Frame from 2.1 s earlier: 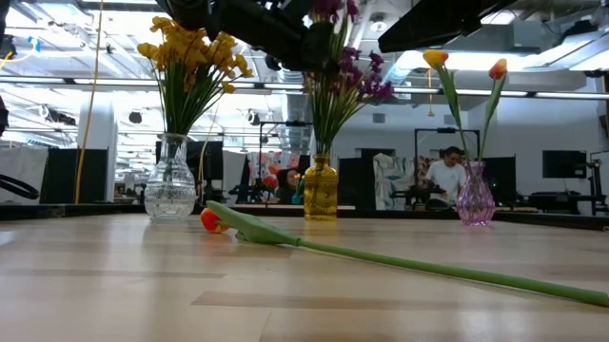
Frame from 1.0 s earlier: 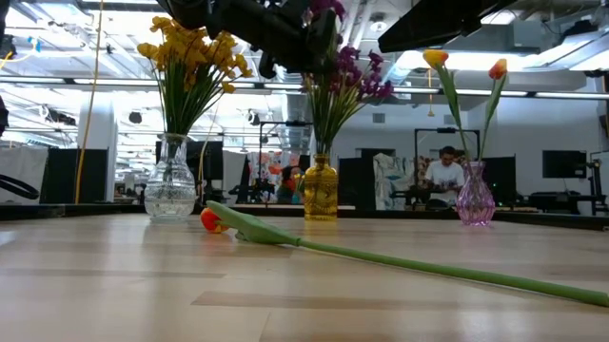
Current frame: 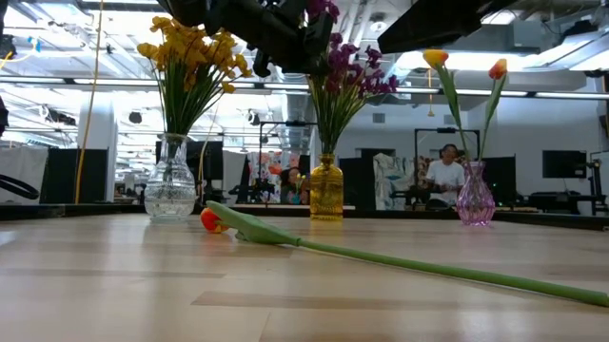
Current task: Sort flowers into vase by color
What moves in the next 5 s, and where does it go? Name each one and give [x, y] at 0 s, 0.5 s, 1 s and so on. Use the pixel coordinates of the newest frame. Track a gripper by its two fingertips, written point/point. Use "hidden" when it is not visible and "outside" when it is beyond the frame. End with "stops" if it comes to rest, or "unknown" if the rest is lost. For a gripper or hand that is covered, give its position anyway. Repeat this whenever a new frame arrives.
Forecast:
robot's right gripper: [381, 45]/[383, 51] [391, 24]/[392, 37] outside/[441, 21] outside [390, 50]/[400, 51] [411, 146]/[422, 145] [369, 158]/[378, 156] [357, 164]/[368, 164] [351, 161]/[369, 161] [348, 159]/[365, 158] [340, 146]/[358, 148]

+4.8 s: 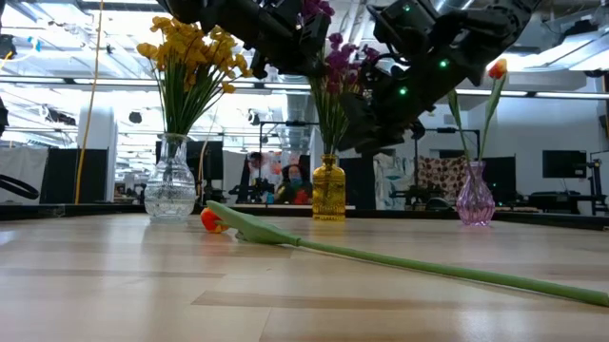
robot's right gripper: [339, 147]/[357, 149] [338, 142]/[357, 145] [331, 172]/[350, 171] [325, 155]/[343, 155] [321, 147]/[339, 147] [319, 149]/[336, 150] [322, 151]/[339, 152] [325, 154]/[342, 156] [318, 164]/[335, 166] [315, 156]/[331, 158] [319, 156]/[327, 157]

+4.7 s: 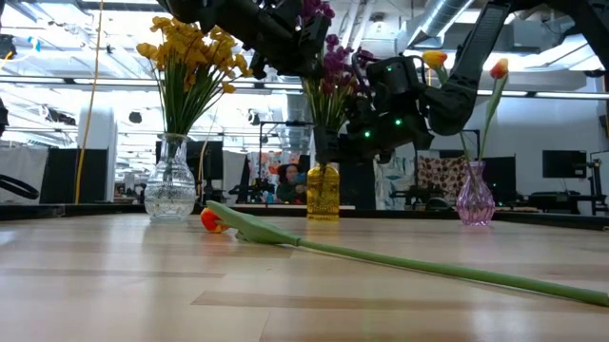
amber glass vase: [323, 189] [321, 189] [320, 189] [320, 189] [321, 189] [318, 188] [311, 187] stops
purple flower bunch: [338, 104] [337, 104] [336, 104] [334, 104] [333, 104] [331, 102] [326, 99] stops
robot's left gripper: [323, 75]/[324, 75] [322, 76]/[324, 75] [323, 76]/[324, 75] [323, 75]/[324, 75] [323, 76]/[324, 75] [323, 75]/[325, 74] [325, 73]/[326, 73] [324, 85]/[325, 84] [322, 89]/[324, 89] [321, 93]/[322, 93] [316, 94]/[324, 92]
robot's right gripper: [317, 155]/[329, 157] [319, 156]/[327, 157] [315, 155]/[328, 157] [307, 150]/[325, 153] [307, 157]/[324, 159] [305, 157]/[317, 158] [299, 157]/[311, 159] [295, 158]/[307, 159] [299, 162]/[312, 162] stops

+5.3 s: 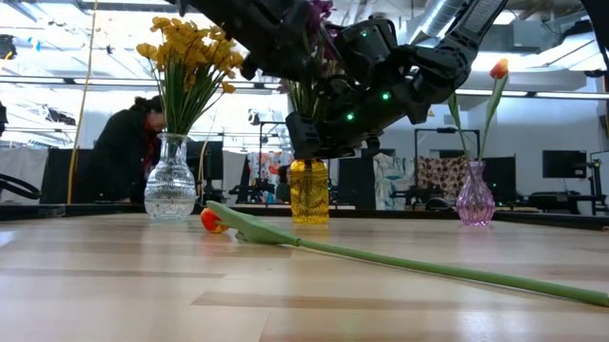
robot's left gripper: [311, 81]/[319, 76] [309, 76]/[317, 71] [309, 82]/[310, 81] [313, 90]/[315, 89] [309, 91]/[319, 88] [299, 74]/[308, 68] [298, 58]/[306, 49] [296, 52]/[304, 43] [285, 19]/[292, 9] outside outside
robot's right gripper: [300, 164]/[314, 163] [300, 164]/[314, 164] [300, 164]/[314, 163] [299, 163]/[313, 162] [298, 163]/[315, 162] [300, 159]/[319, 157] [311, 149]/[328, 148] [324, 131]/[340, 130] [351, 118]/[366, 119] [345, 100]/[357, 110] [290, 121]/[305, 135]

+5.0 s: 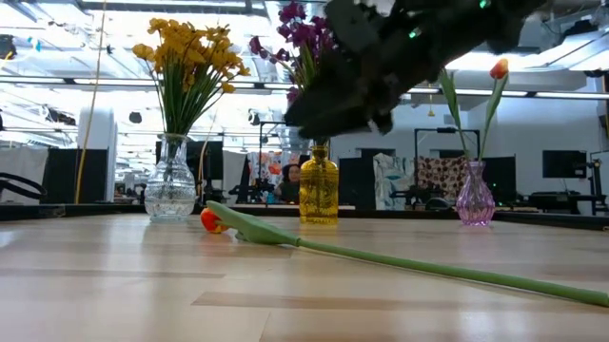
orange tulip with green stem: [373, 257] [373, 257] [378, 256] [383, 254] [369, 228] [391, 128] [443, 41] [495, 7] [512, 13] [521, 27] [529, 40]
robot's left gripper: outside outside outside outside outside outside outside [229, 14]/outside [227, 21]/[222, 2] [231, 29]/[229, 13] [236, 36]/[236, 21]
robot's right gripper: [290, 121]/[305, 135] [232, 161]/[252, 175] [207, 216]/[231, 216] [230, 232]/[251, 228] [252, 230]/[254, 229] [293, 142]/[294, 142] [370, 51]/[371, 52] [450, 14]/[451, 14] [484, 4]/[484, 5] [481, 13]/[482, 14] [471, 16]/[472, 16]

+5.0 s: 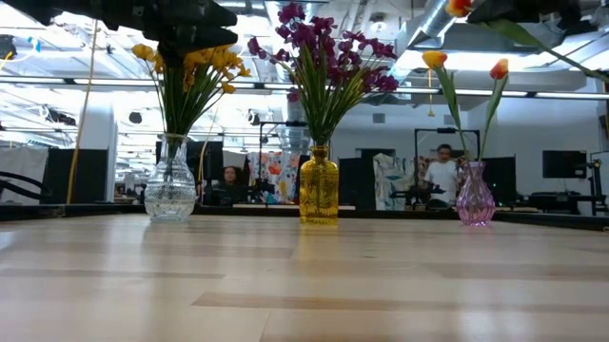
orange tulip with green stem: [529, 40] [527, 51] [525, 62] [528, 51] [526, 21] hidden hidden hidden [487, 57] [475, 70] [469, 80]
robot's right gripper: [471, 16]/[472, 16] [447, 33]/[449, 33] [456, 47]/[458, 47] [492, 34]/[494, 34] [481, 9]/[483, 9] outside outside outside outside outside [453, 13]/[453, 13]

